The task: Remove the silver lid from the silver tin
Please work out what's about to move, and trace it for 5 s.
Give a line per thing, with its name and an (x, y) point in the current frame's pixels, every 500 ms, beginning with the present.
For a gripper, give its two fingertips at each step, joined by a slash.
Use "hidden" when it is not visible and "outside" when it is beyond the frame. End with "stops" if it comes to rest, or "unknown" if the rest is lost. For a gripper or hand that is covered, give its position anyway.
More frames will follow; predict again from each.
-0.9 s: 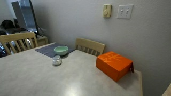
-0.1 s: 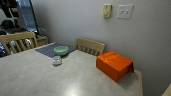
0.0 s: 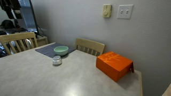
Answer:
gripper: (20, 18)/(13, 18) (26, 18)/(19, 18) (38, 28)/(31, 27) (48, 40)/(41, 38) (50, 46)/(44, 44) (55, 45)/(49, 42) (56, 53)/(50, 50) (59, 55)/(53, 53) (61, 55)/(55, 53) (61, 57)/(55, 54) (60, 60)/(55, 57)

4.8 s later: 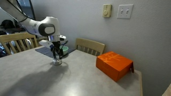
silver lid: (57, 58) (57, 58) (56, 58) (56, 55) (59, 54) (64, 55) (67, 59) (71, 62) (71, 63) stops
gripper: (61, 59)/(55, 56) (60, 60)/(54, 57) (59, 59)/(55, 57) (59, 58)/(55, 56) (61, 52)/(58, 50) (67, 57)/(64, 53) (69, 61)/(66, 57) (73, 63)/(70, 60) (74, 65)/(72, 61) (74, 66)/(71, 61) (70, 61)/(67, 56)

